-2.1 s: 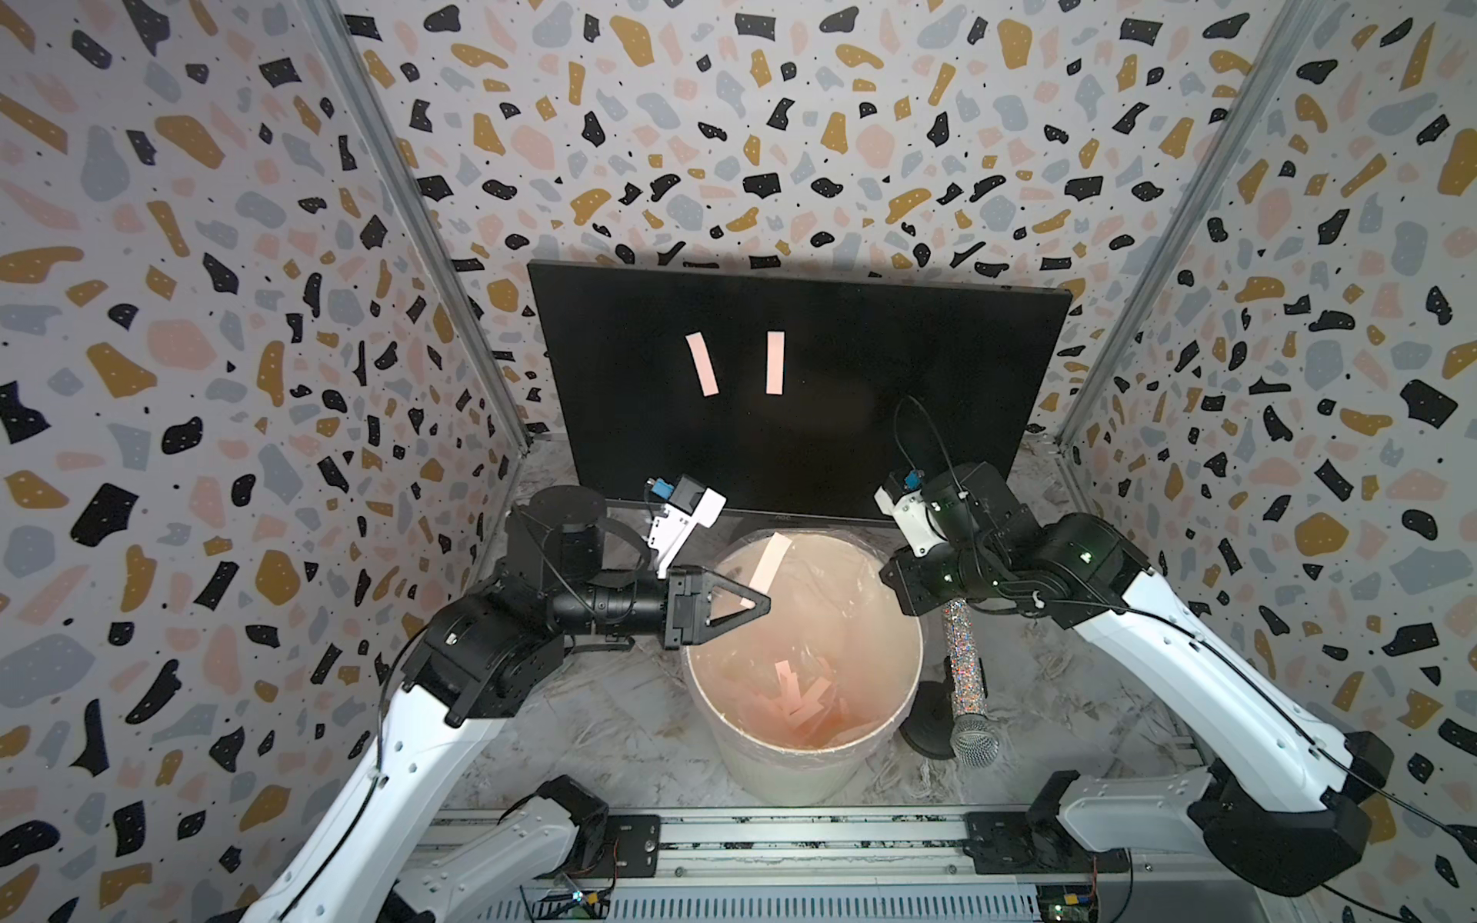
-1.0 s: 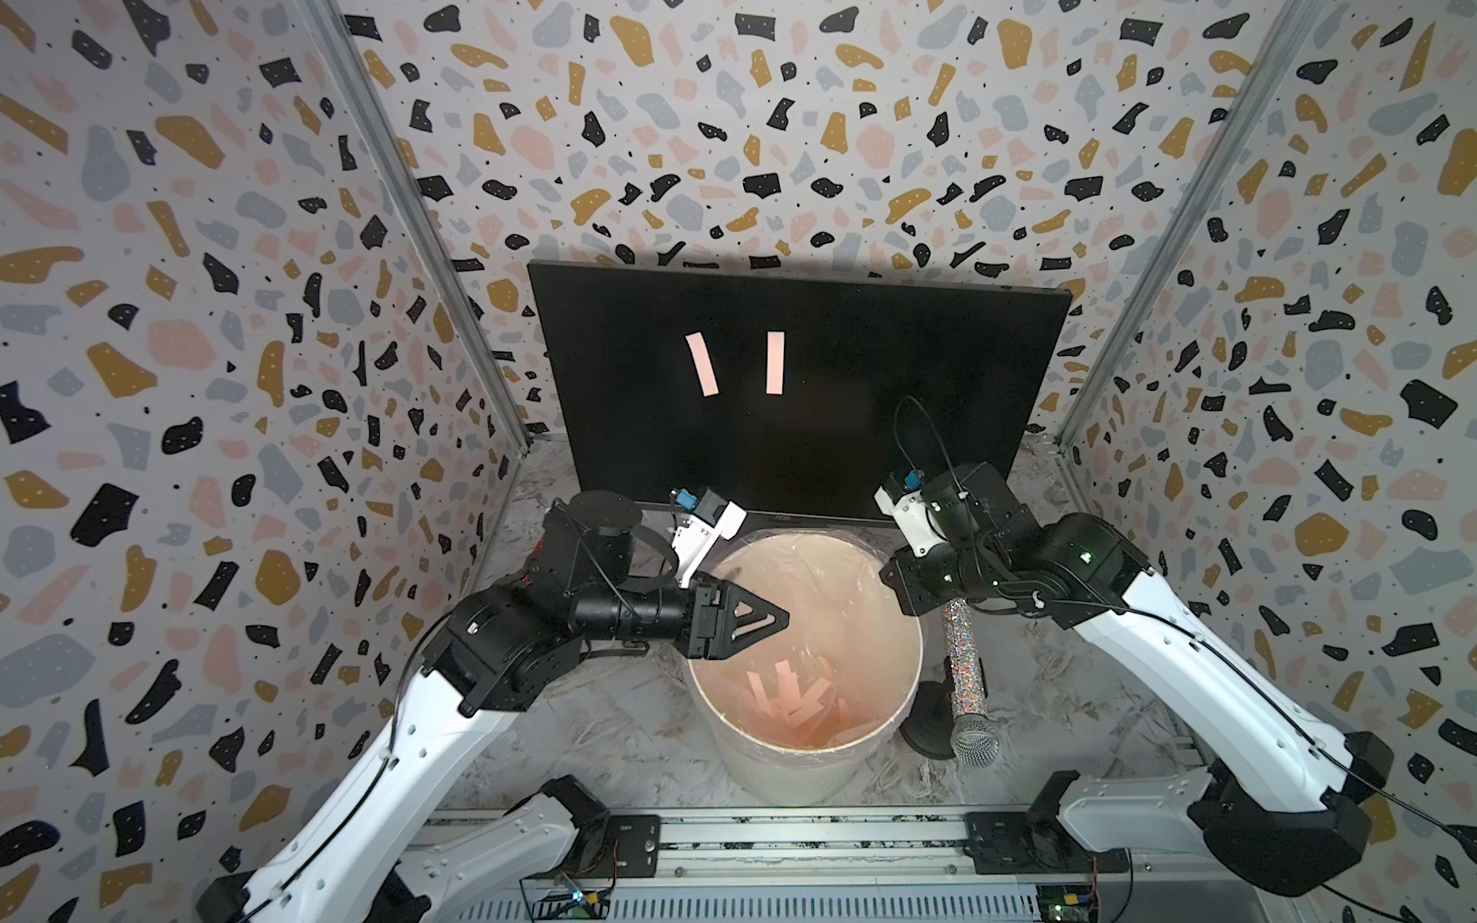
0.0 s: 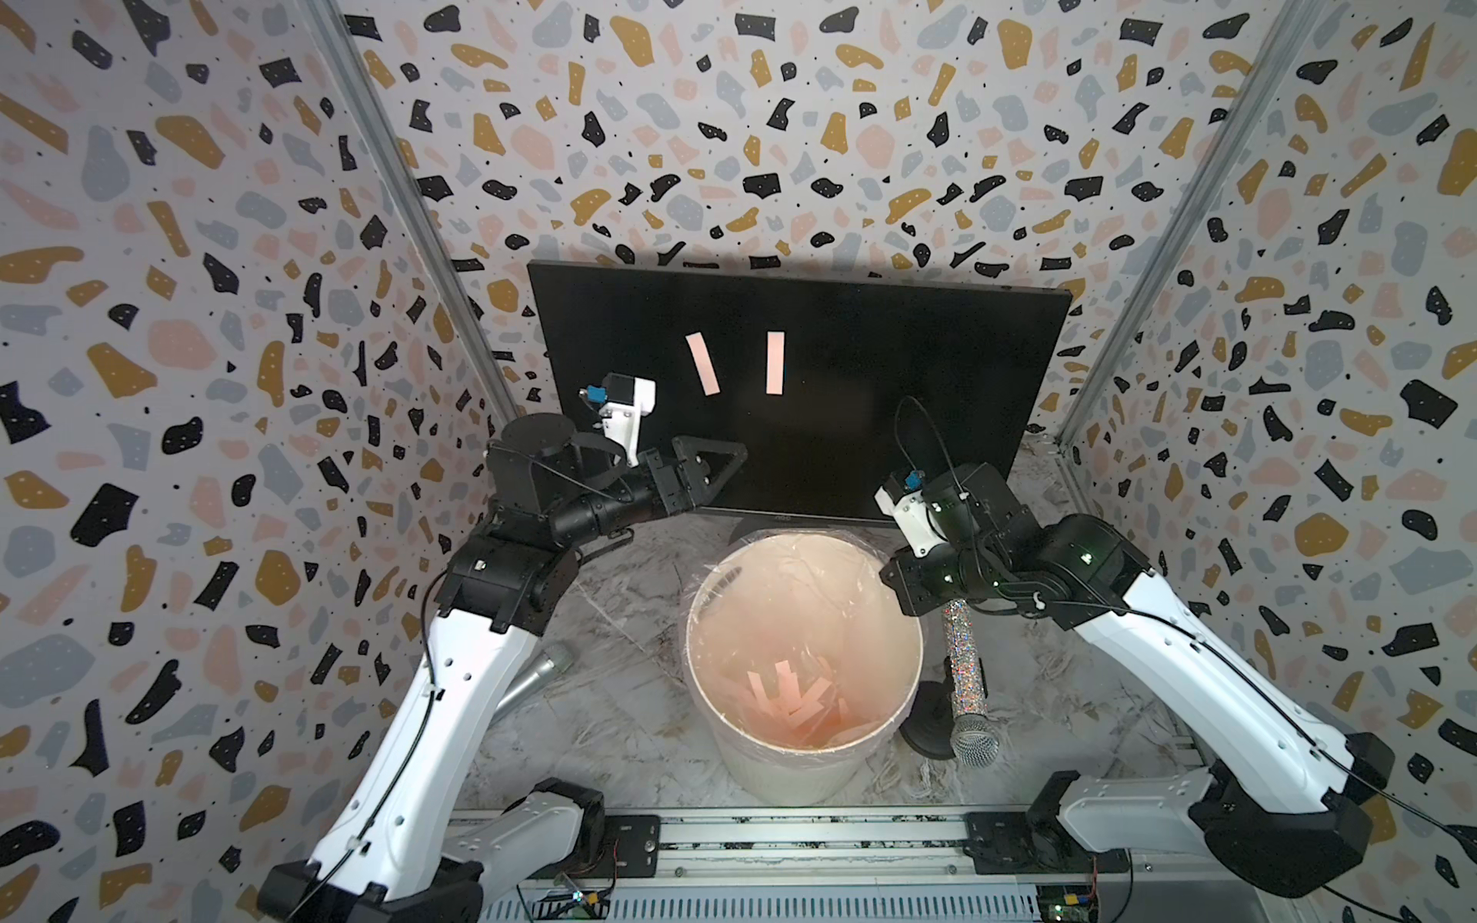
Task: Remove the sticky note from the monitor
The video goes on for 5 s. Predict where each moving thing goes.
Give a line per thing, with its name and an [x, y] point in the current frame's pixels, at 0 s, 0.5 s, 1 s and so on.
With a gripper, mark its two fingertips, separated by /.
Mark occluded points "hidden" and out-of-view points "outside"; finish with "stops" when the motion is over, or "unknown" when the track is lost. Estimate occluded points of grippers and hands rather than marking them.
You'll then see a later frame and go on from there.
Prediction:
pink sticky note: [702, 365] [702, 365] [702, 365] [701, 364] [700, 363] [699, 371] [695, 388] [688, 408] [722, 466] [750, 526] [787, 586]
left gripper: [745, 448]/[741, 459] [728, 395]/[717, 414] [723, 373]/[719, 403] [720, 366]/[717, 393] [720, 372]/[716, 385] [720, 384]/[715, 393] [716, 405]/[712, 414] [709, 429]/[706, 438] [736, 491]/[734, 501] [764, 554]/[761, 563] [796, 614]/[794, 621]

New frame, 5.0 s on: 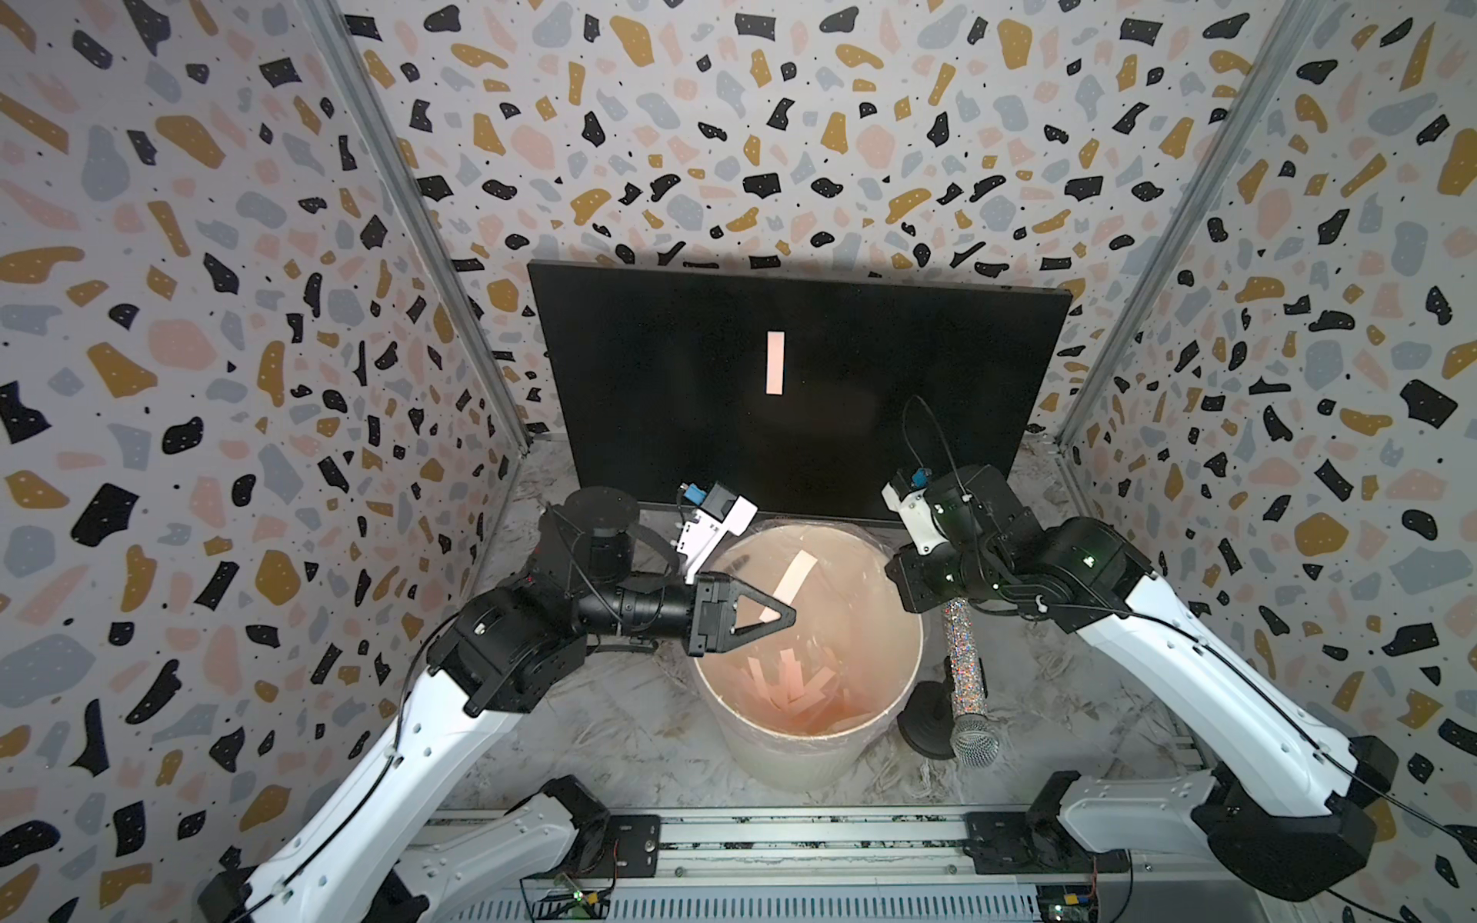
pink sticky note: [787, 586] [798, 619] [827, 685] stops
left gripper: [796, 614]/[794, 621] [806, 635]/[801, 642] [811, 632]/[804, 641] [818, 607]/[811, 616] [819, 535]/[812, 545] [798, 439]/[790, 453] [793, 391]/[778, 424] [787, 368]/[780, 402] stops

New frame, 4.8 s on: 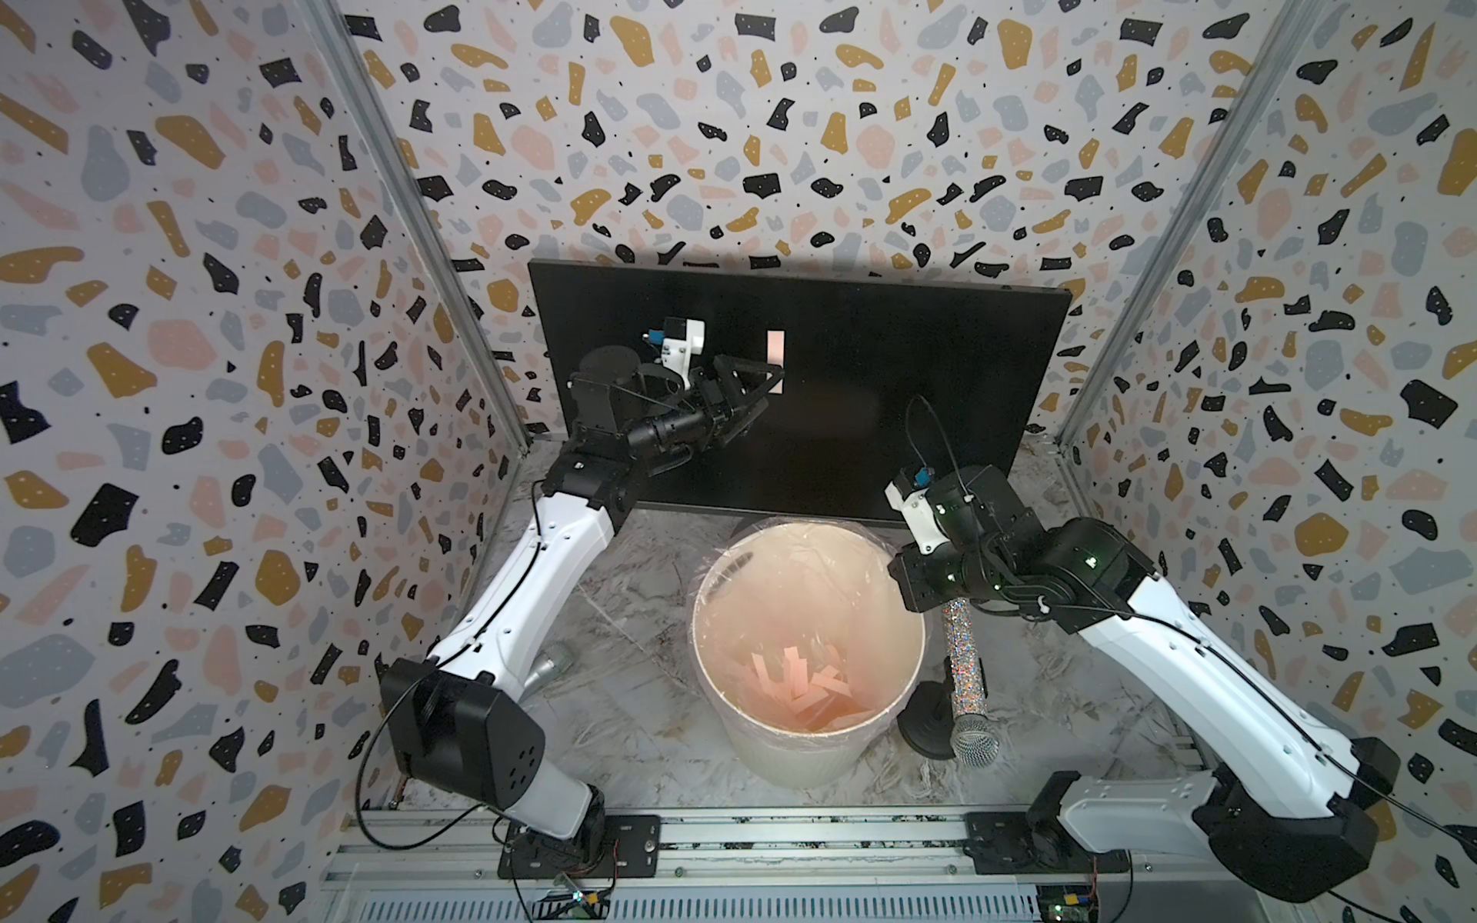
pink sticky note: [775, 362] [775, 362] [775, 362] [775, 364] [773, 383] [778, 429] [792, 510] [803, 576] [799, 652] [798, 677] [798, 678]
left gripper: [782, 369]/[773, 399] [792, 362]/[775, 395] [792, 365]/[782, 388] [790, 381]/[782, 393] [785, 405]/[780, 414] [789, 455]/[784, 464] [799, 538]/[794, 547] [806, 604]/[801, 613] [813, 630]/[807, 639] [820, 629]/[813, 639] [798, 572]/[788, 585]
right gripper: [889, 570]/[900, 561] [889, 570]/[900, 561] [891, 568]/[902, 558] [891, 568]/[902, 558] [891, 568]/[902, 558] [891, 568]/[902, 558] [889, 561]/[902, 552] [887, 555]/[902, 544] [895, 550]/[912, 539] [910, 546]/[931, 536] [951, 538]/[978, 539]

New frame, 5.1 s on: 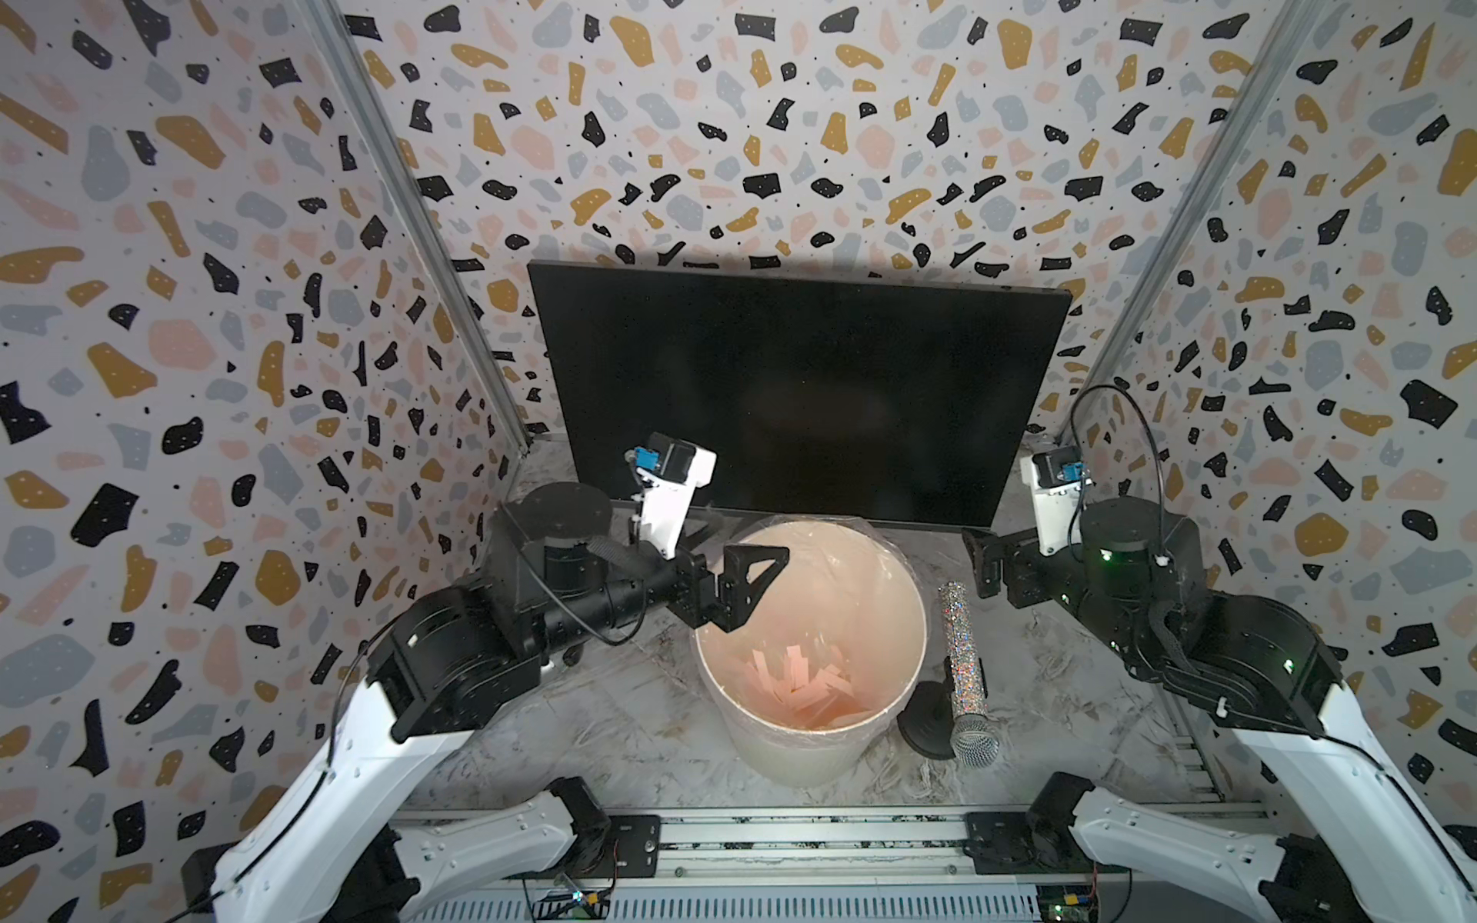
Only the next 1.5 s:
left gripper: [789, 551]/[778, 565] [625, 498]/[619, 521] [595, 563]/[524, 571] [630, 581]/[556, 593]
right gripper: [965, 535]/[992, 540] [1064, 545]/[1082, 528] [1039, 580]/[1128, 600] [997, 581]/[1082, 600]

